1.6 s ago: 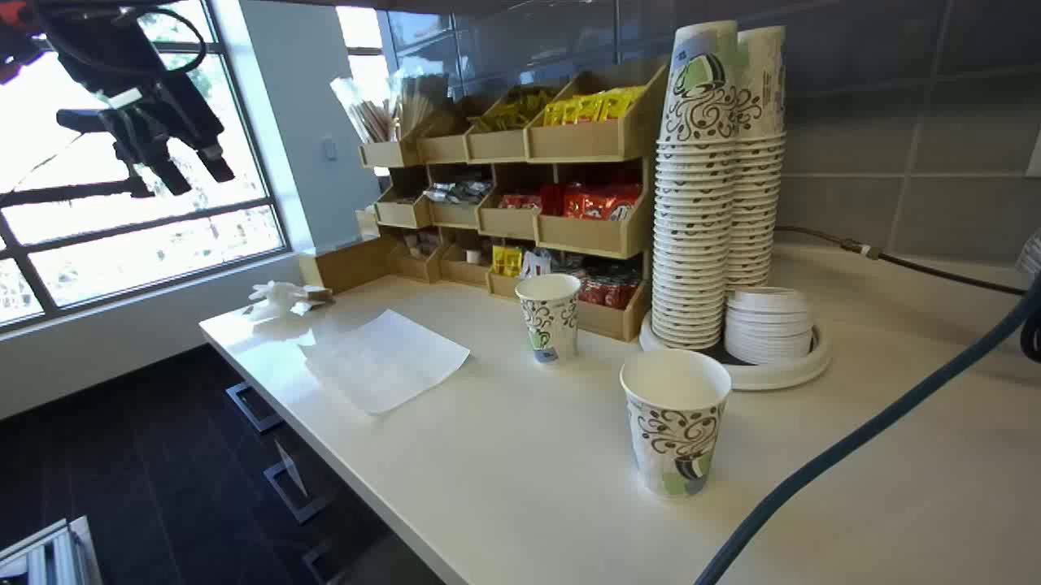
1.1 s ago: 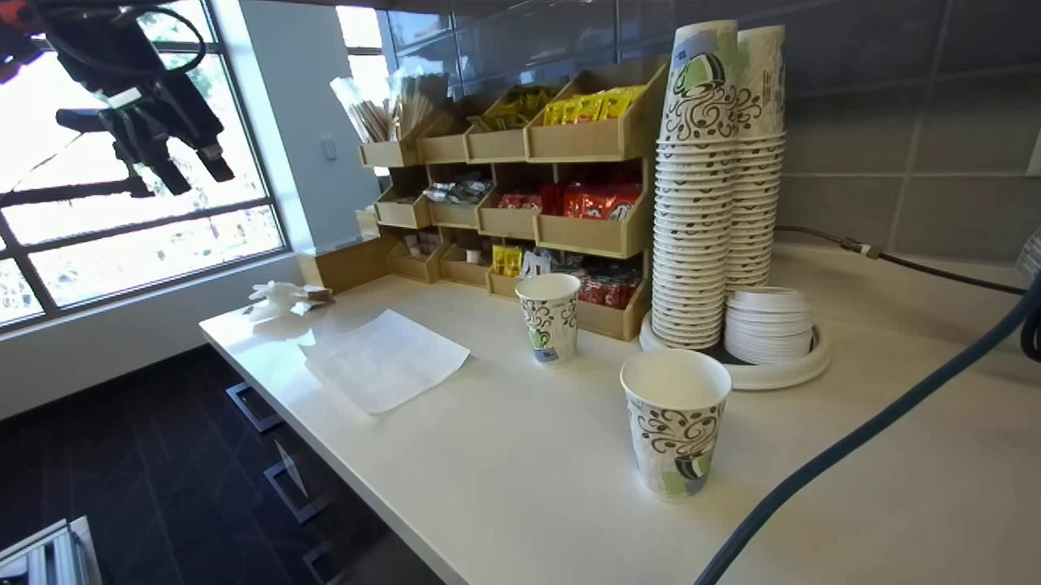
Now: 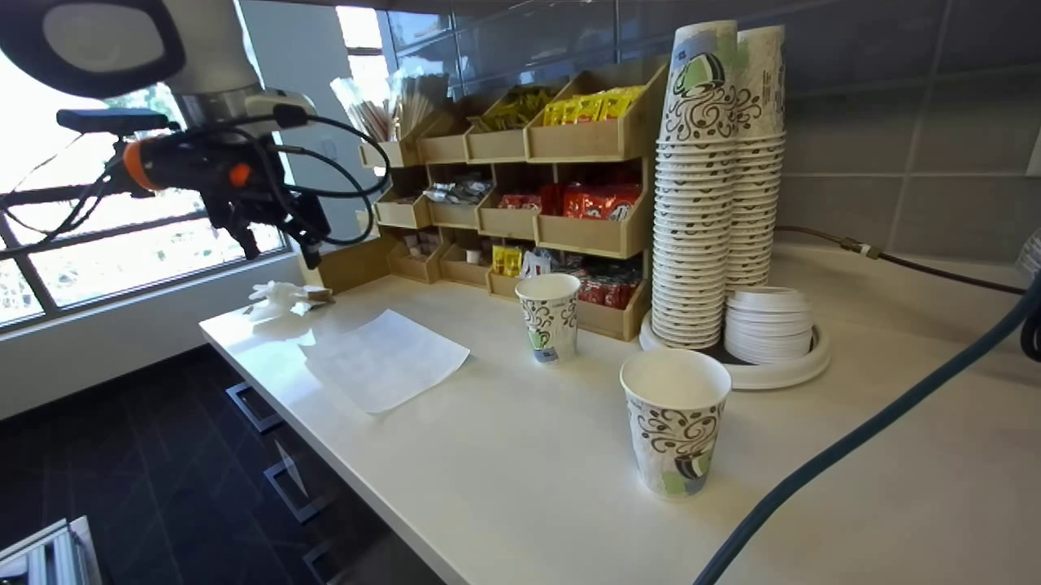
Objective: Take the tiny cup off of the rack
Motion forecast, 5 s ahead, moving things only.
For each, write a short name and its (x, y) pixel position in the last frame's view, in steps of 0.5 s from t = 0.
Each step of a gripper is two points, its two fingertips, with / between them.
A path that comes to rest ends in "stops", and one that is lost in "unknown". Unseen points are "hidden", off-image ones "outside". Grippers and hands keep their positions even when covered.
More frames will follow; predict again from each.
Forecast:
gripper: (313, 264)/(257, 256) (347, 282)/(291, 277) (354, 282)/(298, 277) (354, 282)/(298, 277) (364, 257)/(313, 260) (396, 238)/(352, 242) (426, 237)/(386, 238) (451, 242)/(414, 242) (465, 248)/(430, 248) (475, 251)/(444, 250) (480, 251)/(453, 249)

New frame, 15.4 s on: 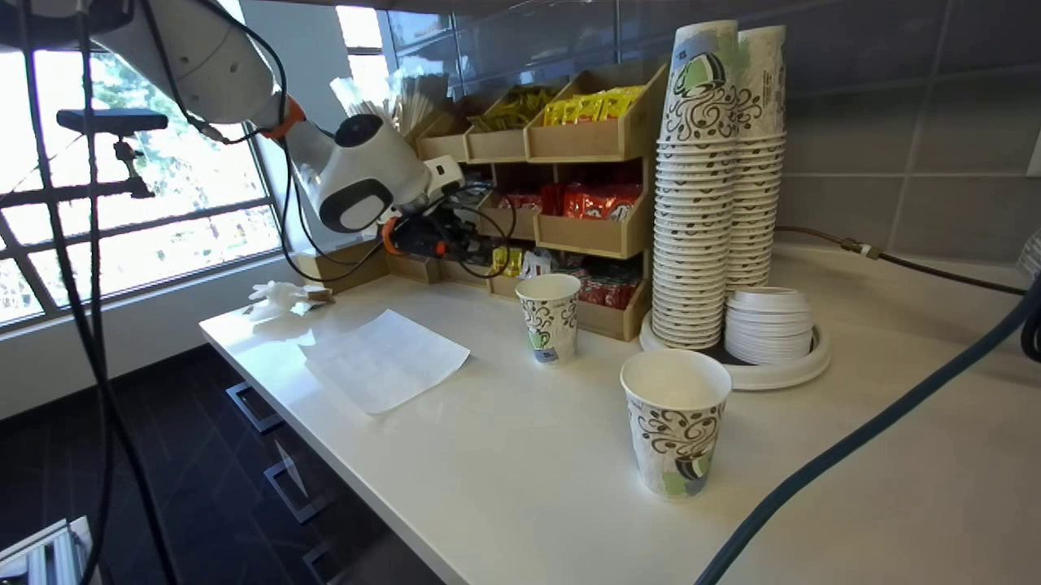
tiny white creamer cup: hidden (456, 256) (436, 262) (433, 279) (430, 297) (428, 309) stops
gripper: (465, 246)/(465, 246) (448, 252)/(448, 252) (428, 260)/(428, 259) (424, 287)/(423, 287) (418, 297)/(418, 297) (419, 305)/(418, 303) (432, 310)/(415, 292) (447, 305)/(413, 280) (446, 275)/(404, 264) (437, 240)/(393, 239) (436, 242)/(392, 240)

